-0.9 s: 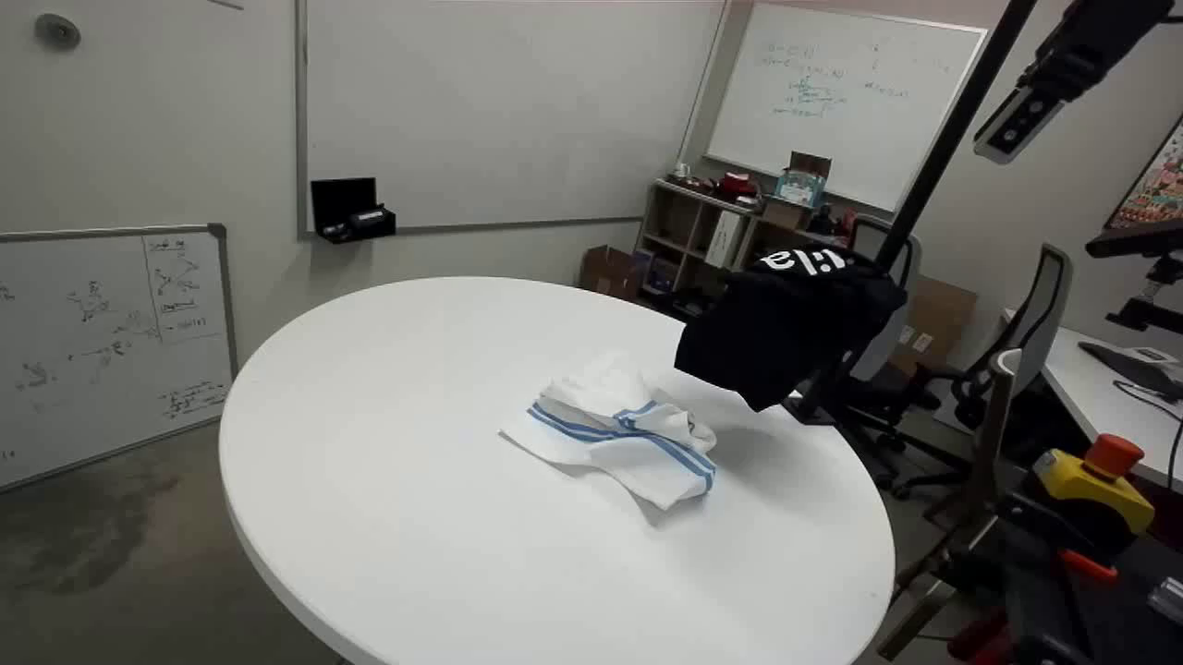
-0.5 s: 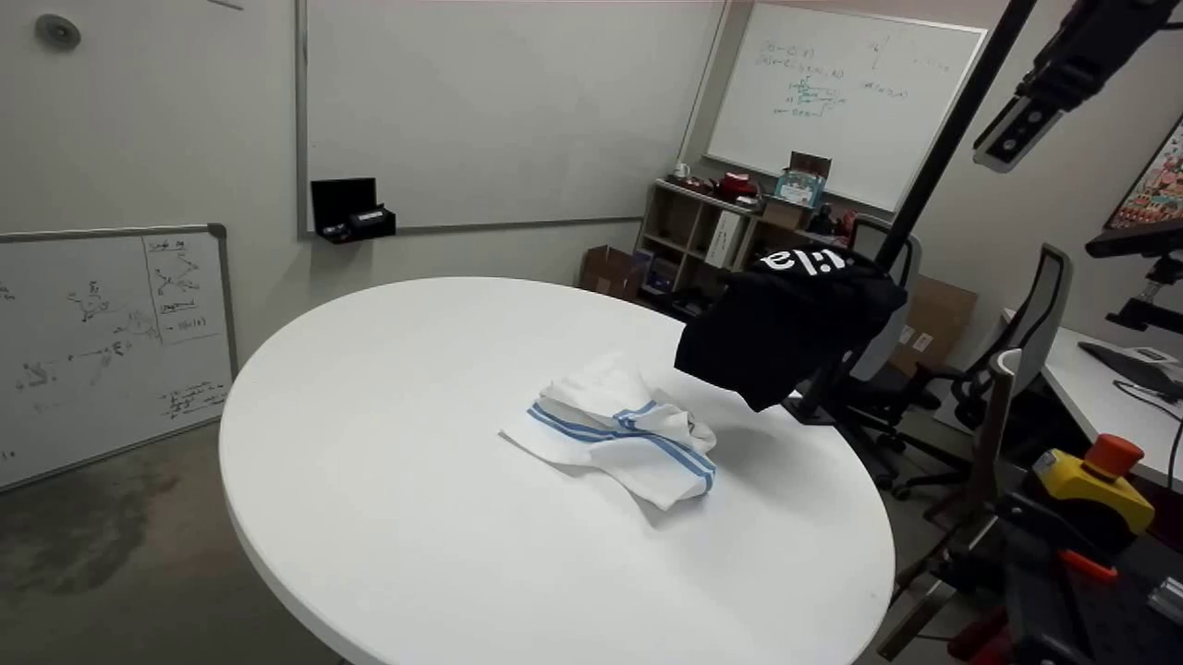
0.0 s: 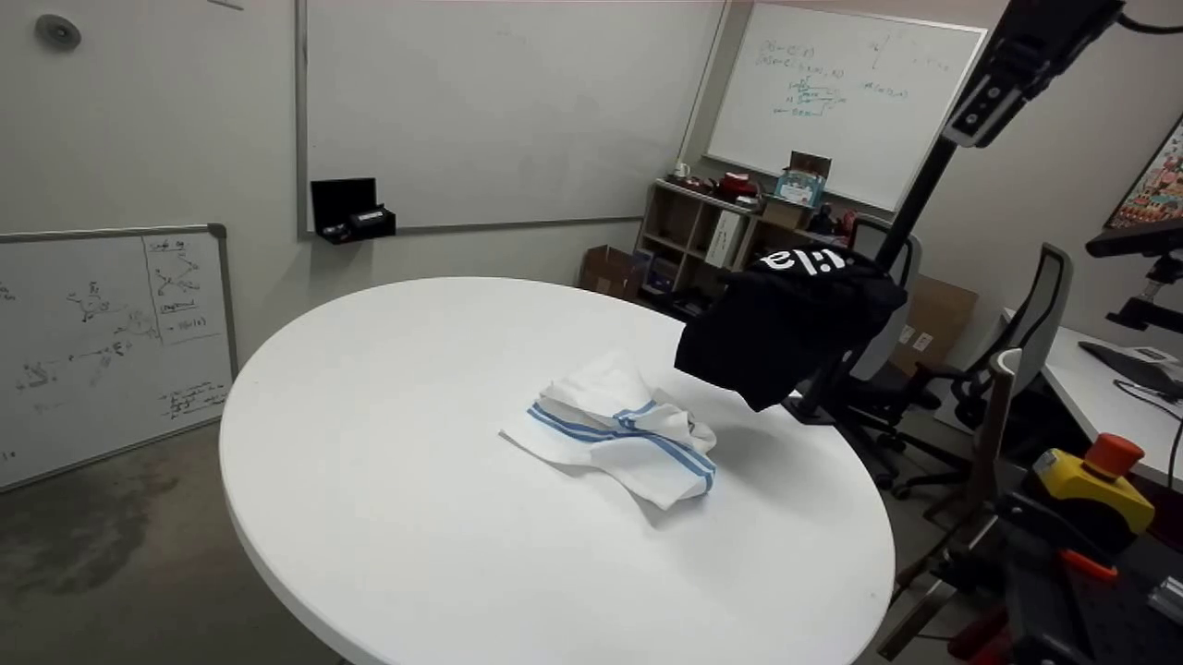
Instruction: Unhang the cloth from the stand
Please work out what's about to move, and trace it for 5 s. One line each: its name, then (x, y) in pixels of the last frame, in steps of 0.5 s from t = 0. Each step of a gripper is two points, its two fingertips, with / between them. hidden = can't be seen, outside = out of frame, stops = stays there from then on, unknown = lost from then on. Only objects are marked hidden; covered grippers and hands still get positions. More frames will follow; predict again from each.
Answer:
black T-shirt with white lettering: (786, 321) (786, 321) (786, 321) (786, 321) (786, 321) (786, 321) (786, 322) (785, 324) (782, 328) (777, 329) (762, 301)
gripper: (967, 141)/(950, 140) (921, 154)/(874, 138) (888, 167)/(833, 146) (874, 209)/(815, 192) (837, 242)/(779, 223) (831, 255)/(773, 239) (833, 266)/(775, 252) (831, 276)/(773, 263) (811, 279)/(783, 273) (797, 274)/(791, 272) (782, 200)/(775, 197)

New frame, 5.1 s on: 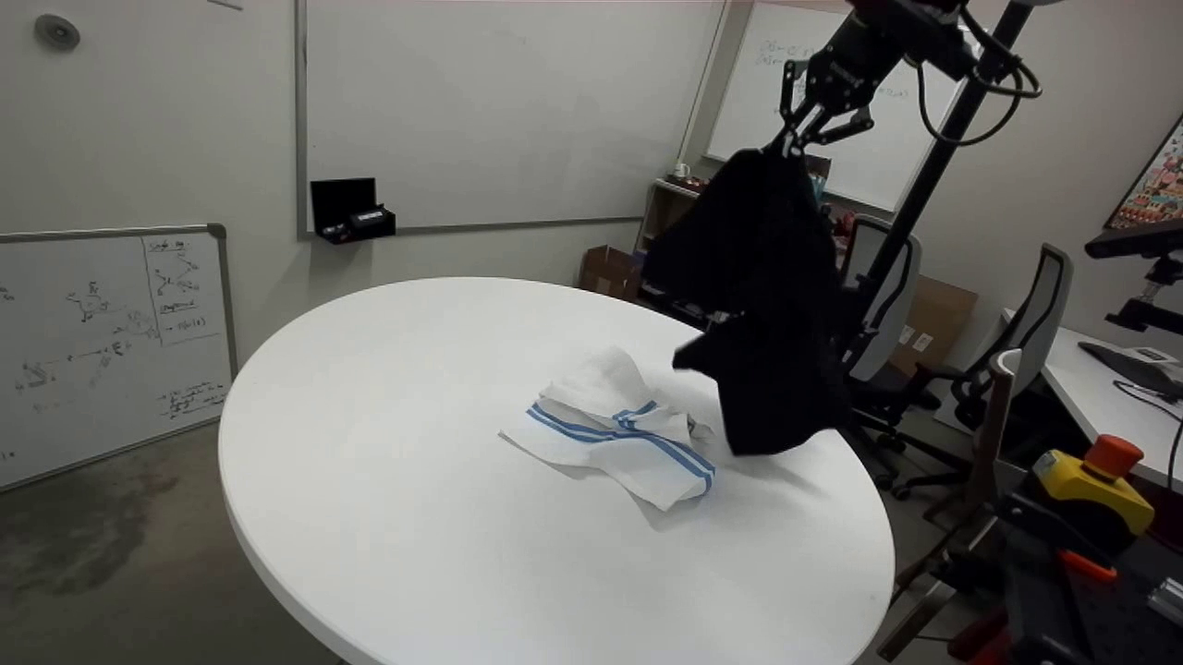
black T-shirt with white lettering: (758, 292) (703, 170) (712, 170) (738, 262) (773, 386) (813, 489) (811, 536) (744, 517) (674, 520) (640, 584) (640, 584)
gripper: (778, 162)/(772, 157) outside outside (809, 21)/(802, 9) (819, 183)/(812, 176) (852, 307)/(845, 305) (844, 375)/(836, 376) (738, 338)/(730, 337) (721, 351)/(694, 353) (738, 330)/(675, 327) (732, 291)/(661, 273)

